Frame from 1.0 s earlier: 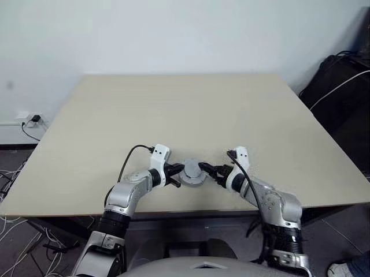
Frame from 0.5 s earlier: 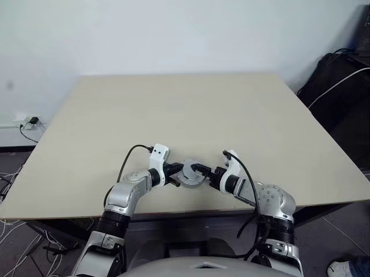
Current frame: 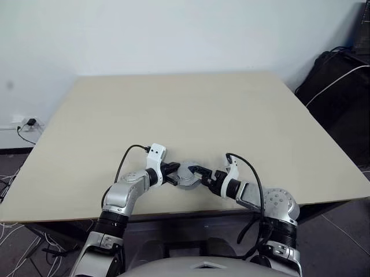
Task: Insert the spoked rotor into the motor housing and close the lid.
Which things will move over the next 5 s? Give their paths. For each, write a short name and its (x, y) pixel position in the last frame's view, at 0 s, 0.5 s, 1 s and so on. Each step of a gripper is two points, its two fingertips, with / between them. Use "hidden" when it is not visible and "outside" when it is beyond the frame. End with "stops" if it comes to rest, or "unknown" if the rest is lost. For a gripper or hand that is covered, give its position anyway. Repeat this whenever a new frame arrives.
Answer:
gray round motor housing: (188, 175) (185, 177) (182, 177) (178, 167) (174, 157) (170, 154) (164, 162) (161, 152) (159, 138) (157, 134) (152, 141)
left gripper: (180, 165)/(176, 184) (179, 161)/(177, 180) (176, 156)/(178, 175) (173, 156)/(174, 172) (170, 155)/(171, 169) (168, 154)/(168, 170) (169, 155)/(165, 170) (167, 145)/(164, 159) (164, 132)/(162, 145) (162, 128)/(161, 140) (161, 130)/(157, 144)
right gripper: (188, 167)/(193, 173) (187, 173)/(193, 178) (188, 175)/(194, 181) (186, 166)/(191, 172) (183, 156)/(188, 163) (179, 154)/(184, 162) (173, 161)/(179, 168) (185, 166)/(195, 169) (198, 173)/(216, 169) (206, 177)/(228, 170) (205, 179)/(228, 172)

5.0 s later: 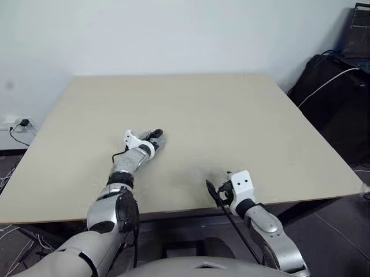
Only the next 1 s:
gray round motor housing: (152, 141) (147, 148) (154, 145)
left gripper: (161, 130)/(157, 144) (144, 165)/(125, 171) (138, 165)/(114, 164)
right gripper: (205, 179)/(228, 172) (205, 174)/(228, 170) (216, 170)/(239, 168)

